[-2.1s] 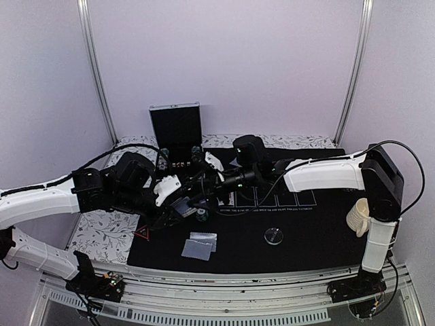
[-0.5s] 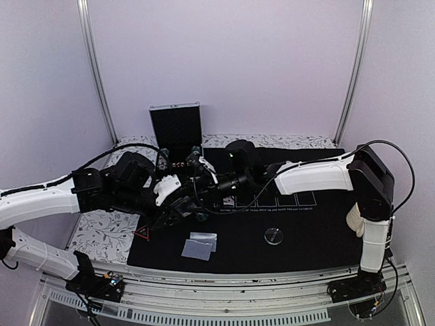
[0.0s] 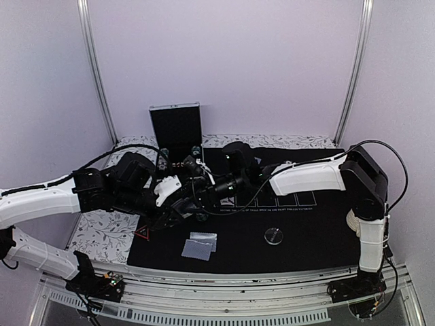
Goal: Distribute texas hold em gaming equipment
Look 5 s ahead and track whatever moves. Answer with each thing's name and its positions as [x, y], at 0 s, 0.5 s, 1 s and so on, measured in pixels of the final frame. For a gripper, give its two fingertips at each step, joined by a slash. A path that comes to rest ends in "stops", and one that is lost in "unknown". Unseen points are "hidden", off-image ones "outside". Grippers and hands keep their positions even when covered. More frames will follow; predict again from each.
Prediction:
blue-backed card deck: [184, 207] [185, 208] [186, 209] [188, 213] [189, 214] [189, 215] [197, 219] [209, 226] [221, 232] [233, 239] [241, 244]
left gripper: [183, 218]/[175, 204] [184, 221]/[175, 205] [185, 224]/[175, 207] [188, 228]/[178, 209] [189, 229]/[179, 209] [189, 229]/[180, 209] [187, 229]/[180, 210] [184, 229]/[180, 211] [181, 229]/[181, 212] [178, 228]/[181, 213] [163, 225]/[166, 209]
right gripper: [179, 206]/[177, 198] [181, 206]/[178, 199] [182, 206]/[180, 200] [185, 209]/[183, 204] [188, 211]/[185, 206] [189, 213]/[187, 208] [197, 217]/[195, 212] [210, 223]/[208, 218] [223, 229]/[221, 224] [236, 235]/[234, 230] [243, 240]/[241, 235]

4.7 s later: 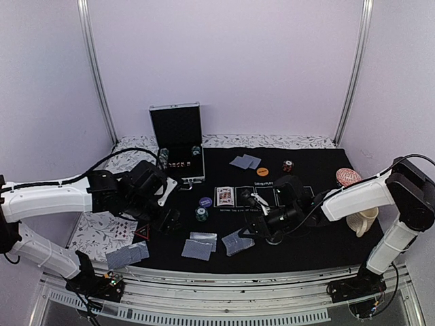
blue-backed card deck: [238, 242] [243, 245] stops
red diamonds playing card: [122, 230] [122, 230] [122, 230] [122, 230] [124, 232] [126, 234] [125, 233] [124, 232] [118, 225] hidden [162, 188]
left gripper: [175, 228]/[179, 213] [154, 223]/[155, 207] [135, 221]/[133, 204] [130, 227]/[127, 212] [134, 231]/[132, 215] [135, 230]/[133, 213] [138, 231]/[136, 217] [135, 229]/[134, 222] [126, 223]/[126, 219] [128, 214]/[127, 210] [163, 188]/[164, 185]
right gripper: [241, 238]/[239, 233] [245, 241]/[243, 236] [247, 243]/[245, 238] [247, 242]/[245, 238] [246, 242]/[244, 237] [245, 242]/[243, 238] [244, 241]/[242, 237] [245, 237]/[243, 232] [246, 234]/[244, 227] [245, 226]/[243, 212] [234, 191]/[232, 185]

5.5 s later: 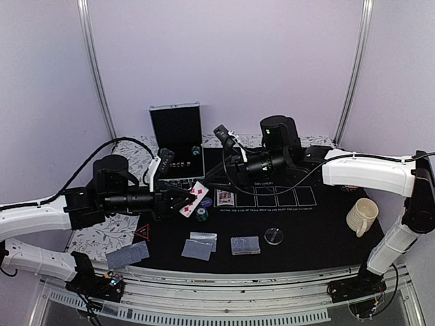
red diamonds playing card: [194, 199] [195, 201] [198, 201] [205, 200] [202, 224] [200, 240] [200, 240] [200, 240] [200, 240] [201, 239] [205, 232]
left gripper: [194, 199]/[195, 196] [197, 200]/[198, 197] [197, 201]/[196, 196] [194, 203]/[191, 191] [188, 205]/[190, 196] [182, 213]/[187, 207] [179, 239]/[185, 232] [186, 240]/[194, 232] [187, 238]/[194, 234] [189, 236]/[195, 232] [193, 228]/[197, 225]
right gripper: [205, 185]/[203, 180] [204, 189]/[202, 183] [206, 190]/[205, 186] [212, 191]/[211, 187] [219, 193]/[217, 190] [222, 200]/[219, 196] [224, 224]/[219, 217] [225, 230]/[219, 219] [225, 230]/[219, 219] [225, 228]/[220, 218] [226, 220]/[224, 210]

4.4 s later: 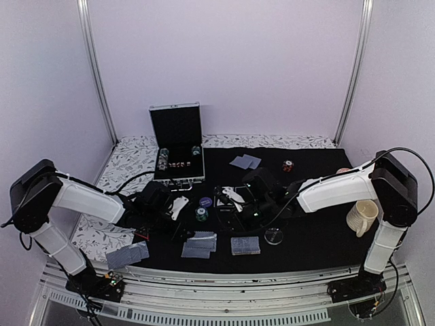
red diamonds playing card: [200, 240] [205, 233] [209, 226] [207, 199] [207, 196] [209, 198] hidden hidden hidden hidden hidden
blue-backed playing card: [196, 250] [201, 252] [206, 253] stops
blue-backed playing card: [203, 242] [206, 236] [208, 230] [192, 242] stops
left gripper: [188, 237]/[194, 234] [192, 230]/[196, 226] [196, 222]/[198, 218] [192, 199]/[193, 196] [190, 197]/[192, 194] [187, 202]/[192, 196] [175, 210]/[180, 200] [168, 212]/[173, 203] [166, 211]/[171, 203] [158, 219]/[165, 211] [144, 232]/[155, 226]
right gripper: [225, 230]/[219, 219] [226, 221]/[223, 211] [227, 213]/[228, 203] [226, 206]/[226, 196] [223, 206]/[224, 193] [221, 202]/[219, 199] [244, 186]/[242, 183] [253, 192]/[251, 189] [252, 206]/[250, 202] [251, 208]/[248, 203] [250, 206]/[245, 200]

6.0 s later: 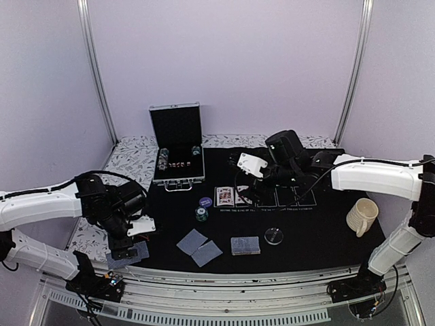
left gripper: [117, 258]/[136, 255] [126, 265]/[139, 261] [131, 263]/[143, 258] [132, 263]/[143, 258] [132, 264]/[143, 258] [134, 262]/[145, 257] [137, 258]/[148, 256] [133, 241]/[146, 239] [127, 221]/[140, 217] [100, 258]/[124, 236] [102, 263]/[125, 244]
right gripper: [249, 202]/[239, 194] [254, 202]/[238, 191] [254, 201]/[238, 192] [255, 202]/[240, 194] [257, 203]/[242, 195] [256, 200]/[241, 192] [253, 196]/[239, 186] [243, 198]/[231, 189] [227, 203]/[220, 196] [226, 206]/[218, 200] [224, 212]/[216, 205]

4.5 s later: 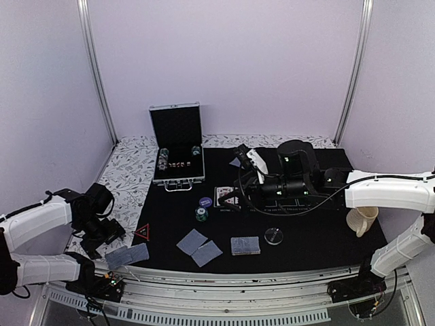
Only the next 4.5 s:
small pile of blue-backed cards: [127, 256] [127, 256] [130, 256] [134, 254] [137, 253] stops
left gripper: [99, 259]/[124, 237] [103, 263]/[125, 244] [108, 263]/[127, 244] [114, 258]/[132, 238] [119, 256]/[135, 236] [126, 254]/[135, 235] [125, 251]/[135, 232] [124, 228]/[141, 213] [140, 214]/[158, 203] [130, 255]/[142, 254]
right gripper: [226, 206]/[218, 200] [224, 213]/[215, 205] [185, 234]/[178, 229] [164, 244]/[159, 235] [150, 252]/[147, 241] [145, 250]/[143, 241] [145, 246]/[141, 237] [160, 227]/[149, 222] [204, 199]/[194, 193] [212, 204]/[203, 199]

